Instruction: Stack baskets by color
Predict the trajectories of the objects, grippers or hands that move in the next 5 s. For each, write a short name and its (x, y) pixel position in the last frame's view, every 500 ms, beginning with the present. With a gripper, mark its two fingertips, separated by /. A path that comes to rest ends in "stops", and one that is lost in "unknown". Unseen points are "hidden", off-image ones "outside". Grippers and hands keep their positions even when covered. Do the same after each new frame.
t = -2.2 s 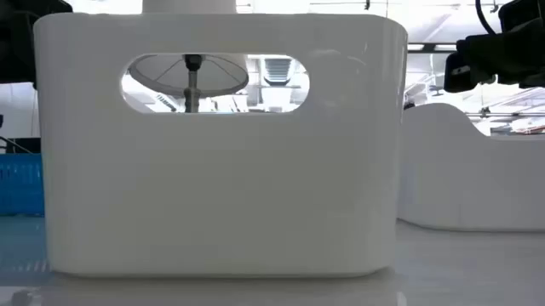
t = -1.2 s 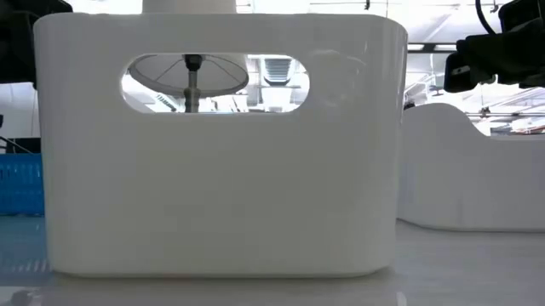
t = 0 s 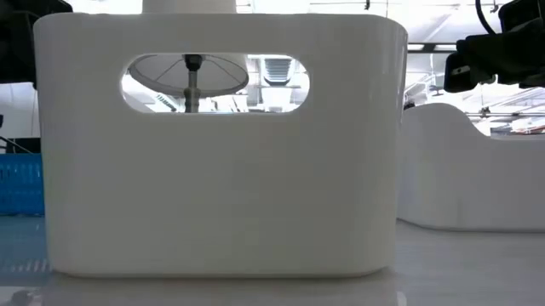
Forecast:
left gripper: (89, 47)/(89, 51) (89, 47)/(89, 51) (89, 47)/(89, 51) (89, 47)/(89, 51) (89, 47)/(89, 51) (101, 41)/(101, 46) (122, 30)/(122, 36) (130, 28)/(130, 35) (145, 24)/(145, 32) (158, 21)/(158, 30) (161, 21)/(161, 29)
right gripper: (467, 39)/(457, 44) (467, 39)/(457, 44) (467, 39)/(457, 44) (467, 39)/(457, 44) (467, 39)/(457, 44) (457, 33)/(449, 39) (439, 21)/(433, 28) (415, 27)/(412, 35) (381, 21)/(383, 32) (350, 21)/(353, 35) (332, 65)/(320, 71)

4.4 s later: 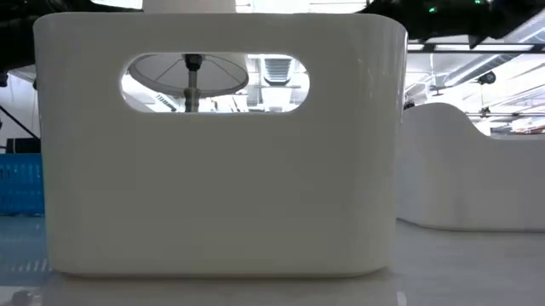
right gripper: (353, 15)/(358, 30) (334, 59)/(324, 66) (330, 105)/(307, 107) (346, 148)/(316, 146) (357, 164)/(329, 161) (358, 166)/(334, 164) (349, 178)/(328, 174) (347, 175)/(333, 172) (345, 171)/(338, 170) (301, 108)/(295, 108) (272, 118)/(267, 119)

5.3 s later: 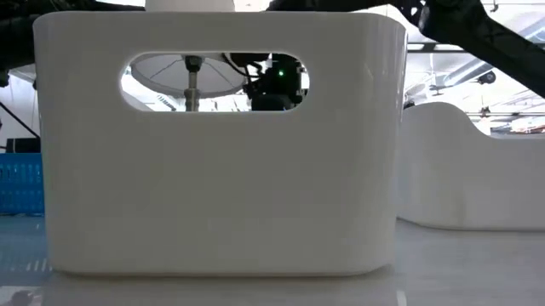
left gripper: (162, 20)/(162, 29) (151, 17)/(151, 25) (149, 23)/(149, 30) (150, 25)/(150, 32) (151, 25)/(151, 32) (213, 45)/(217, 51) (271, 72)/(270, 77) (290, 126)/(277, 129) (298, 166)/(268, 163) (290, 178)/(264, 174) (279, 184)/(269, 182)
right gripper: (274, 174)/(268, 174) (274, 174)/(268, 174) (288, 168)/(271, 168) (304, 127)/(285, 129) (328, 94)/(305, 97) (370, 65)/(352, 69) (376, 39)/(378, 50) (388, 7)/(395, 9) (387, 0)/(395, 2) stops

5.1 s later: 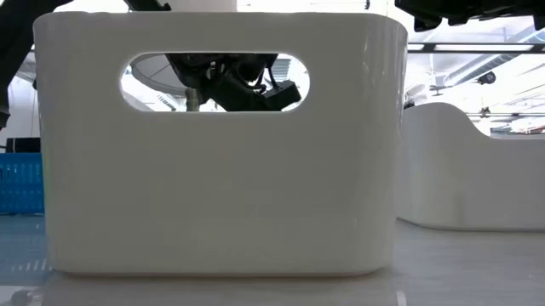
left gripper: (277, 185)/(270, 184) (298, 166)/(292, 165) (302, 151)/(296, 151) (304, 154)/(298, 154) (305, 155)/(299, 155) (311, 156)/(290, 156) (319, 122)/(300, 110) (277, 45)/(259, 52) (253, 22)/(238, 34) (224, 22)/(211, 34) (209, 25)/(196, 36)
right gripper: (387, 0)/(395, 4) (387, 0)/(395, 4) (388, 0)/(393, 8) (388, 0)/(393, 8) (388, 0)/(393, 8) (388, 0)/(393, 8) (395, 10)/(392, 16) (371, 30)/(370, 40) (341, 64)/(330, 70) (332, 104)/(308, 106) (341, 140)/(311, 140)

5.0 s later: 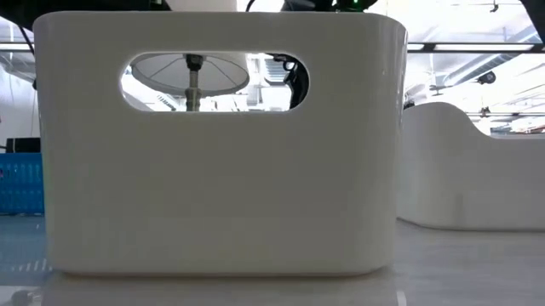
left gripper: (209, 25)/(196, 36) (213, 24)/(200, 36) (215, 24)/(202, 36) (215, 24)/(202, 36) (215, 24)/(202, 36) (215, 24)/(202, 36) (215, 24)/(202, 36) (200, 49)/(194, 56) (175, 90)/(181, 91) (150, 132)/(169, 125) (137, 149)/(162, 142)
right gripper: (341, 140)/(311, 140) (341, 144)/(311, 144) (345, 166)/(319, 166) (336, 178)/(328, 177) (336, 153)/(330, 153) (341, 162)/(334, 162) (347, 166)/(330, 165) (356, 150)/(336, 149) (369, 121)/(350, 122) (381, 91)/(363, 95) (383, 86)/(366, 90)

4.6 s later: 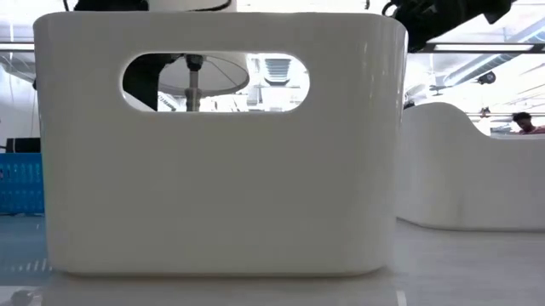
left gripper: (145, 140)/(166, 132) (135, 152)/(160, 145) (125, 163)/(155, 157) (115, 174)/(149, 170) (117, 179)/(138, 176) (119, 177)/(128, 176) (112, 133)/(120, 132) (0, 30)/(4, 30) outside outside outside
right gripper: (383, 85)/(366, 89) (383, 86)/(366, 91) (383, 88)/(366, 92) (383, 89)/(366, 94) (383, 89)/(366, 94) (383, 89)/(366, 94) (383, 89)/(366, 94) (381, 89)/(364, 94) (377, 89)/(362, 94) stops

